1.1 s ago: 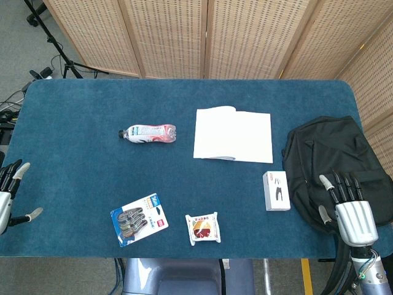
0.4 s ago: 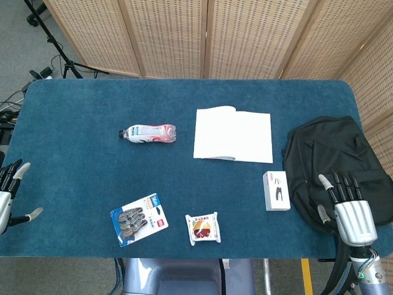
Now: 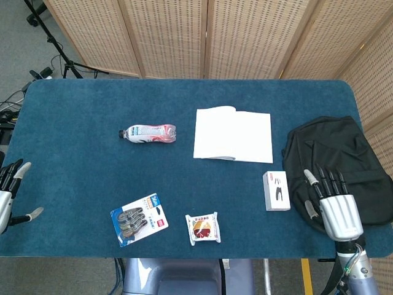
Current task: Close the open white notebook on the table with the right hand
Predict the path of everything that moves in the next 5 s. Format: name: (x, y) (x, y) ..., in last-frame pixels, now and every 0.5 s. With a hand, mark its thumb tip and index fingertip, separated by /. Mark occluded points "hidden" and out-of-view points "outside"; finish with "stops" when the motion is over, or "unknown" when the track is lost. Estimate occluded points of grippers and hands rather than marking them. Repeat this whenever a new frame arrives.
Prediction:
white notebook with yellow spine: (233, 135) (233, 135) (233, 135) (233, 135) (233, 135) (233, 135) (233, 135) (233, 135) (233, 135) (234, 133) (240, 128)
left robot hand: (42, 208)/(30, 163) (42, 209)/(29, 163) (43, 209)/(31, 163) (44, 209)/(32, 164) (48, 210)/(39, 165) (51, 211)/(42, 165) (52, 211)/(45, 165) (55, 211)/(49, 166) (56, 212)/(51, 167) (59, 213)/(55, 169) (60, 214)/(57, 170)
right robot hand: (307, 201)/(305, 170) (266, 197)/(257, 164) (232, 188)/(222, 156) (215, 178)/(207, 147) (216, 172)/(209, 138) (214, 169)/(207, 137) (215, 165)/(208, 133) (216, 162)/(210, 130) (216, 160)/(211, 128) (217, 157)/(214, 126) (224, 149)/(221, 122)

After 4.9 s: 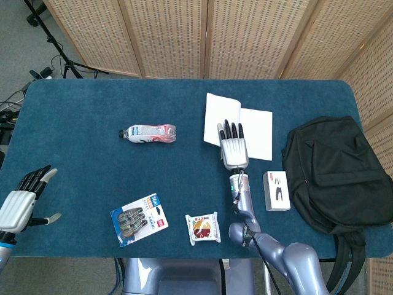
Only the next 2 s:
white notebook with yellow spine: (238, 128) (245, 127) (255, 127) (255, 133) (255, 133)
right robot hand: (222, 151)/(219, 124) (229, 144)/(228, 118) (242, 140)/(246, 113) (268, 140)/(276, 111) (290, 178)/(287, 147)

